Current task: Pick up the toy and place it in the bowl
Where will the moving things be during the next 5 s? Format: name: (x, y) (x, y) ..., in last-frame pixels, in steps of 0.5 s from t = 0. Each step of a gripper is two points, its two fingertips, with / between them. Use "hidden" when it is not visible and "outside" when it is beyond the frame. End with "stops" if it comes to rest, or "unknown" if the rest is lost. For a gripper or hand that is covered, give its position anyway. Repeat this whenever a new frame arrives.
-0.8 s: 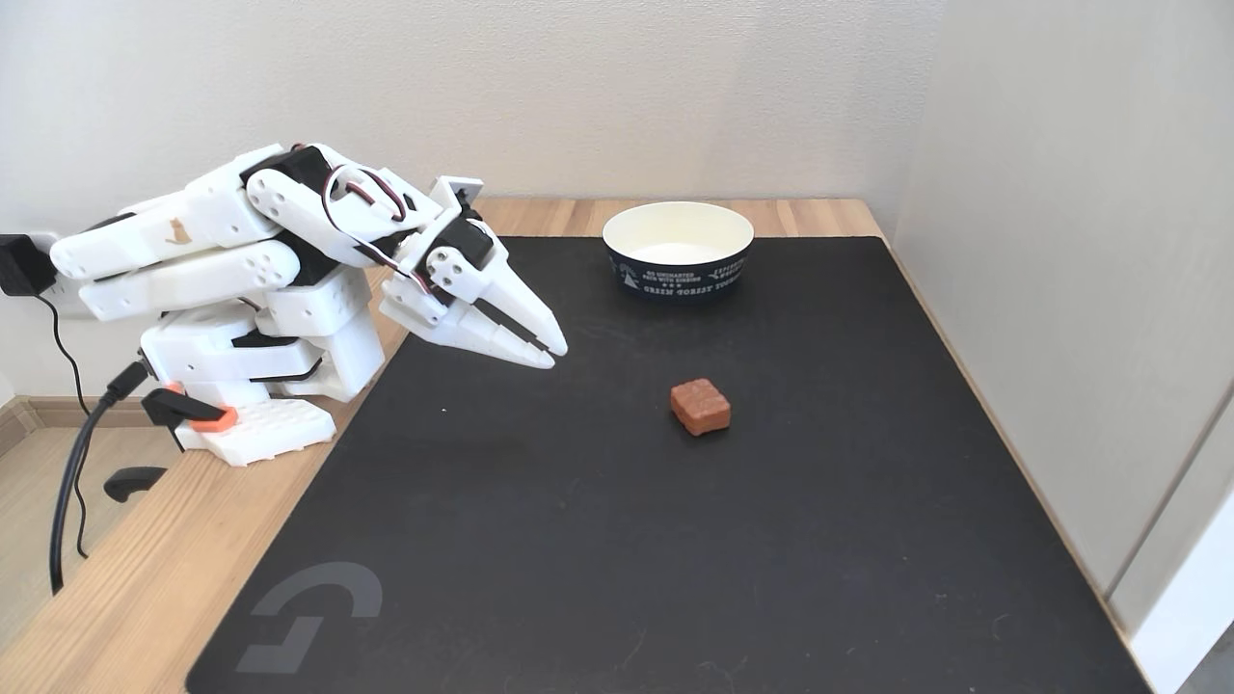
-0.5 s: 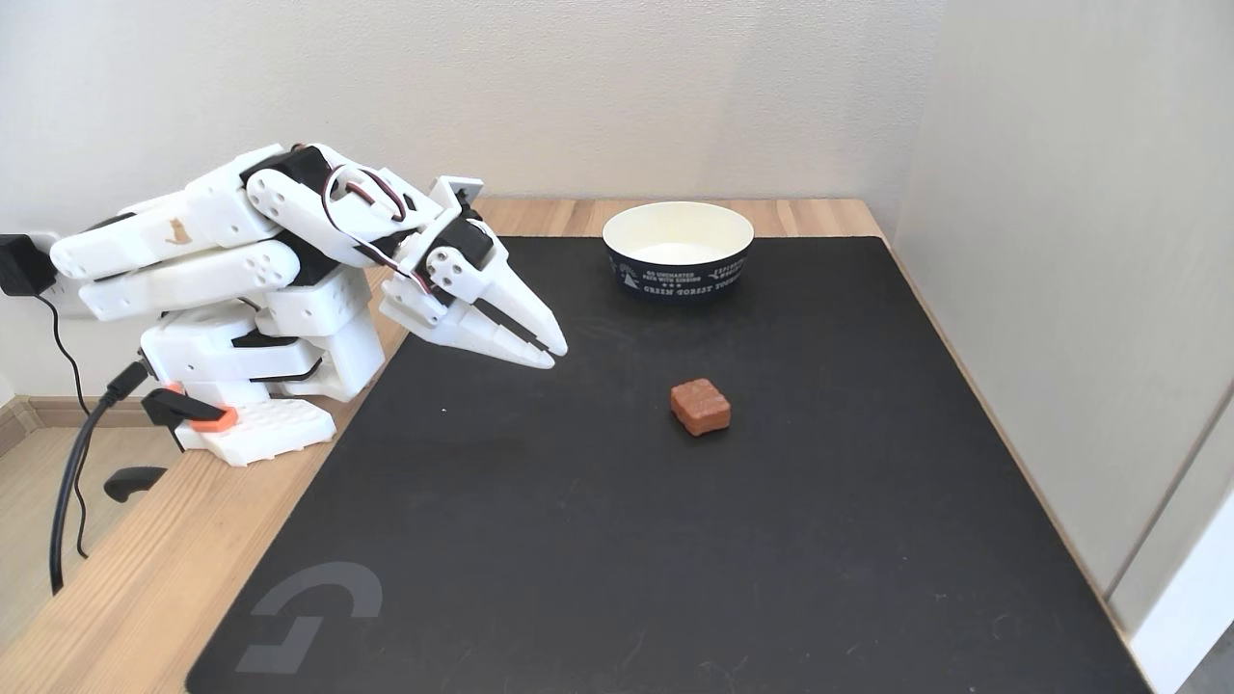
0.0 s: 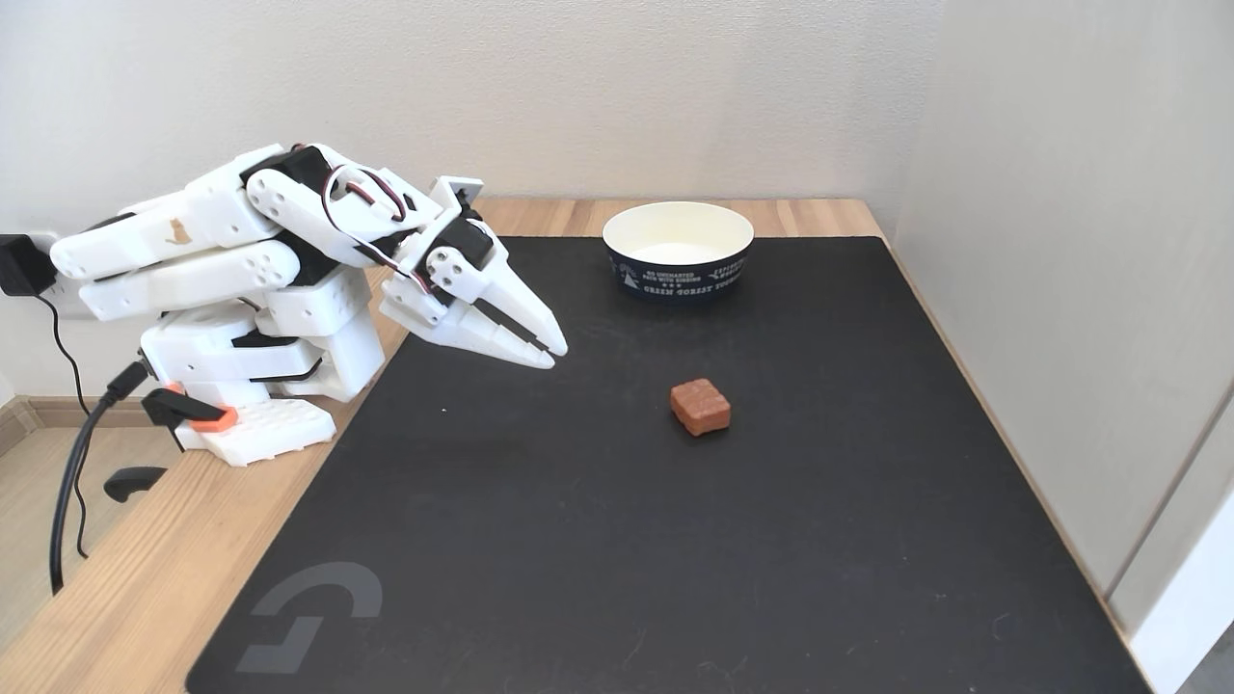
brown toy block: (700, 407) (700, 407) (700, 407) (700, 407) (700, 407) (700, 407) (700, 407) (697, 407) (721, 317) (742, 183) (700, 199)
gripper: (558, 354)/(558, 354) (558, 354)/(558, 354) (558, 354)/(558, 354) (557, 353)/(612, 283) (530, 322)/(603, 256) (637, 356)/(747, 315) (664, 435)/(757, 407) (658, 452)/(689, 444) (703, 397)/(712, 394) (731, 183)/(737, 177) (689, 214)/(700, 204)

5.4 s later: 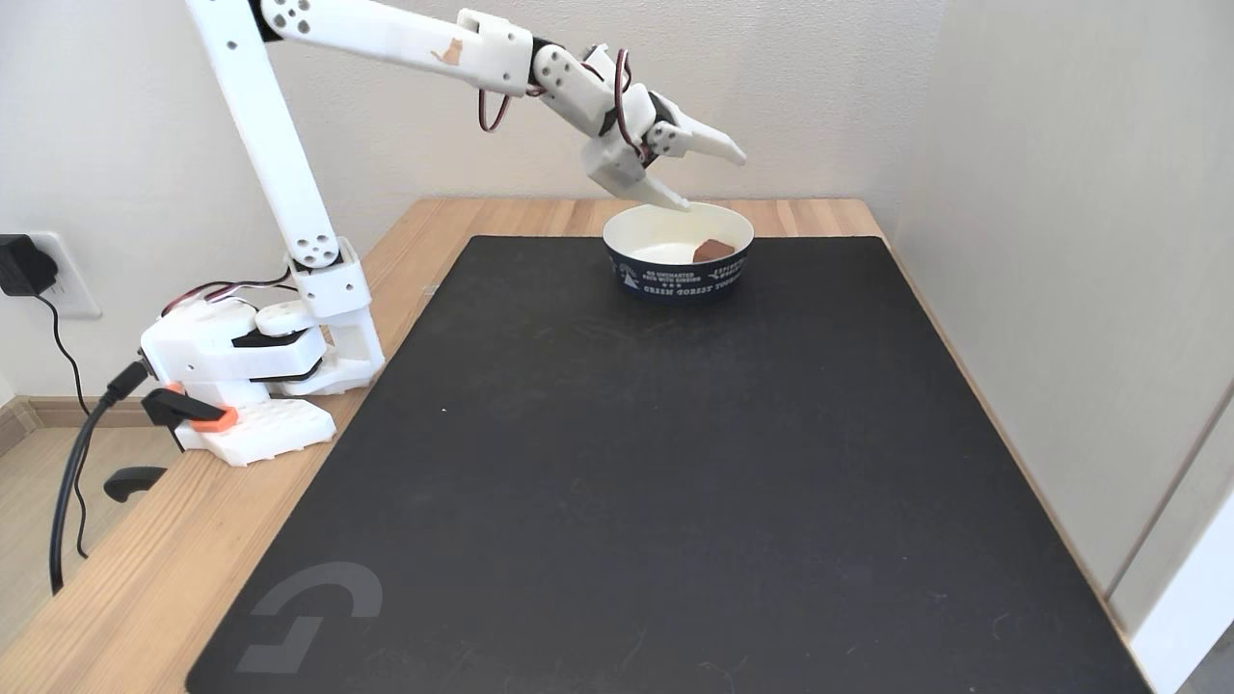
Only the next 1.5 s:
gripper: (698, 193)/(725, 170) (632, 257)/(632, 257) (581, 325)/(581, 325) (556, 361)/(556, 361)

